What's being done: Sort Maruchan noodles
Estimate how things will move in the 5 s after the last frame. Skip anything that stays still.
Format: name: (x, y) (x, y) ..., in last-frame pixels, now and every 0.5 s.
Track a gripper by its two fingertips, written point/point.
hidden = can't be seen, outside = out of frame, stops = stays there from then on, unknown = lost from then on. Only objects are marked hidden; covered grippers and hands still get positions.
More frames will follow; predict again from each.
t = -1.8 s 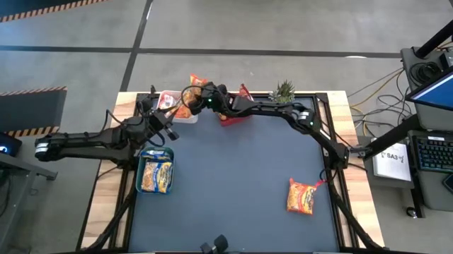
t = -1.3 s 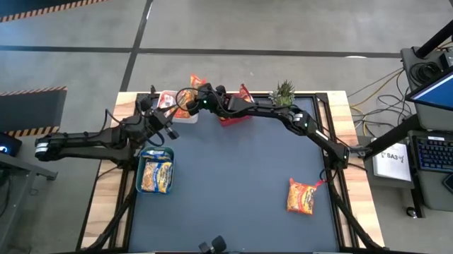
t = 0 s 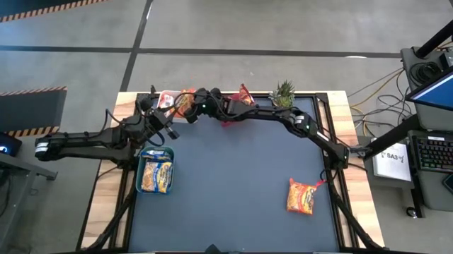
robot's left gripper: (177, 105)/(178, 106) (179, 104)/(181, 106) (182, 110)/(184, 111) (178, 100)/(179, 101) (176, 96)/(178, 97) (172, 97)/(177, 100) (175, 100)/(180, 103) (178, 104)/(178, 104) stops
robot's right gripper: (192, 101)/(195, 98) (204, 105)/(206, 104) (232, 124)/(232, 123) (248, 135)/(248, 134) (251, 137)/(252, 136) stops

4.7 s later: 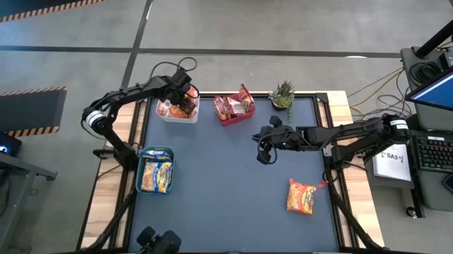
orange noodle packet: (301, 197) (301, 197) (301, 197) (301, 197) (301, 197) (301, 197) (301, 197) (290, 192) (269, 182) (257, 176) (256, 176)
robot's left gripper: (179, 100)/(185, 105) (181, 103)/(182, 103) (185, 104)/(185, 104) (184, 101)/(184, 101) (190, 105)/(190, 105) (203, 127)/(203, 128) (205, 136)/(205, 136) (206, 135)/(206, 135) (208, 134)/(208, 134) (215, 146)/(215, 146) (228, 168)/(228, 168)
robot's right gripper: (252, 138)/(252, 137) (252, 138)/(252, 137) (252, 138)/(252, 137) (252, 138)/(252, 137) (252, 139)/(252, 138) (257, 174)/(257, 173) (297, 194)/(298, 194) (310, 203)/(311, 203) (267, 175)/(268, 174) (272, 174)/(273, 173) (266, 174)/(267, 174)

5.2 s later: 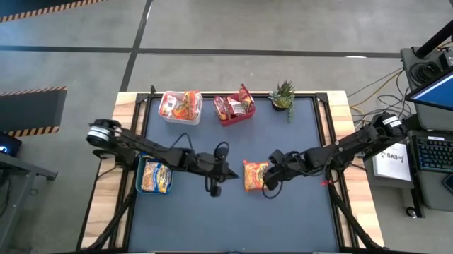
robot's left gripper: (237, 176)/(237, 176) (244, 180)/(244, 180) (249, 179)/(249, 179) (247, 179)/(247, 179) (246, 180)/(246, 180) (246, 180)/(246, 180) (245, 180)/(245, 180) (246, 180)/(246, 180) (246, 180)/(246, 180) (246, 179)/(246, 179) (244, 175)/(244, 181)
robot's right gripper: (265, 174)/(267, 172) (264, 181)/(271, 173) (266, 181)/(272, 174) (263, 178)/(269, 172) (260, 177)/(265, 170) (261, 174)/(267, 168) (259, 174)/(264, 168) (254, 177)/(259, 172) stops

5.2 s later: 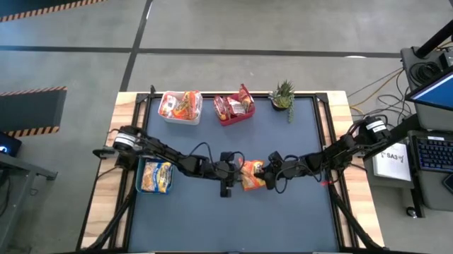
orange noodle packet: (252, 175) (250, 176) (244, 177) (245, 177) (246, 178) (247, 178) (237, 166) (211, 135) (186, 104) (181, 102) (182, 105)
robot's left gripper: (243, 173)/(242, 179) (240, 170)/(240, 176) (240, 158)/(240, 169) (241, 164)/(238, 178) (243, 170)/(241, 181) (243, 174)/(242, 179) (240, 175)/(239, 181) (210, 132)/(211, 139) (173, 93)/(178, 96) (178, 101)/(182, 105) (182, 104)/(186, 107)
robot's right gripper: (254, 176)/(256, 173) (251, 176)/(252, 173) (247, 178)/(247, 174) (247, 179)/(247, 174) (246, 179)/(247, 174) (246, 182)/(247, 175) (250, 177)/(252, 166) (256, 162)/(259, 150) stops

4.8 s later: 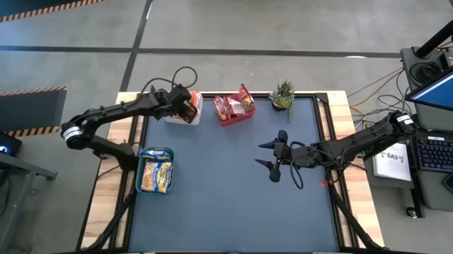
robot's left gripper: (180, 103)/(185, 107) (182, 103)/(187, 108) (175, 94)/(183, 102) (173, 105)/(180, 113) (166, 105)/(172, 114) (172, 117)/(173, 119) (176, 113)/(176, 113) (181, 108)/(181, 108) (174, 109)/(174, 109) (174, 116)/(174, 116) (177, 112)/(177, 112)

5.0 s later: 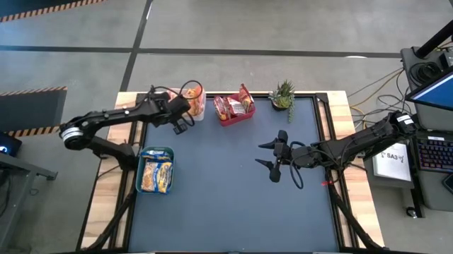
robot's left gripper: (177, 112)/(177, 112) (183, 100)/(183, 100) (195, 119)/(195, 119) (201, 139)/(201, 139) (188, 139)/(188, 139) (179, 138)/(179, 138) (175, 139)/(175, 139) (176, 141)/(176, 141) (178, 145)/(178, 145) stops
robot's right gripper: (255, 159)/(258, 147) (255, 159)/(258, 147) (257, 160)/(259, 149) (260, 153)/(265, 142) (269, 151)/(271, 139) (278, 147)/(279, 136) (289, 144)/(290, 133) (292, 143)/(294, 132) (287, 148)/(288, 137) stops

